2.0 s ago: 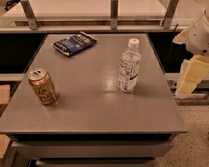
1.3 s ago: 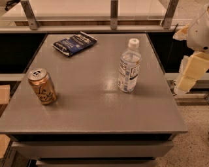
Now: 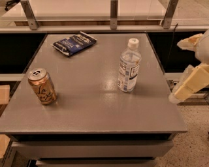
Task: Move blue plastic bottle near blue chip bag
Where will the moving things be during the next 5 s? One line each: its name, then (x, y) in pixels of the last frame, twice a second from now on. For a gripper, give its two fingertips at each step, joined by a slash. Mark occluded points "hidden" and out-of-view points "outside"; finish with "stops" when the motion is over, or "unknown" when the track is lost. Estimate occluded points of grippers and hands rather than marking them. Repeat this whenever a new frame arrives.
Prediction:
robot gripper: (172, 100)/(178, 44) (165, 107)/(174, 54) (160, 105)/(172, 54) (156, 102)/(169, 54) (151, 100)/(164, 55) (146, 98)/(156, 55) (142, 97)/(152, 56) (138, 95)/(148, 55) (133, 92)/(143, 54) (128, 89)/(139, 51) (123, 85)/(134, 49)

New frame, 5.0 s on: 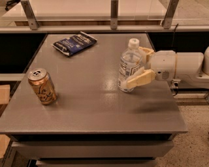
clear plastic water bottle: (130, 67) (130, 67) (128, 67) (127, 67) (126, 66) (126, 57) (124, 49) (120, 40) (117, 32) (113, 27) (109, 23)
robot gripper: (123, 85)/(134, 49) (119, 77)/(128, 53) (116, 74)/(125, 54) (115, 73)/(124, 54) (114, 73)/(123, 53) (113, 65)/(122, 45) (112, 56)/(120, 36) (108, 46)/(117, 28) (104, 38)/(113, 21) (101, 33)/(110, 16) (98, 29)/(106, 14)

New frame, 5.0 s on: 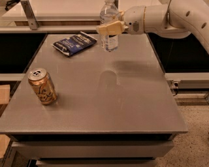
clear plastic water bottle: (109, 23) (104, 25) (98, 26) (94, 30) (89, 35) (86, 38) stops
robot gripper: (98, 29)/(106, 14) (93, 30)/(101, 15) (88, 31)/(95, 17) (83, 33)/(91, 20) (80, 38)/(86, 24) (76, 41)/(83, 27) (75, 42)/(82, 27) (75, 43)/(82, 28) (76, 43)/(82, 28) (76, 43)/(82, 28) (77, 47)/(82, 26)

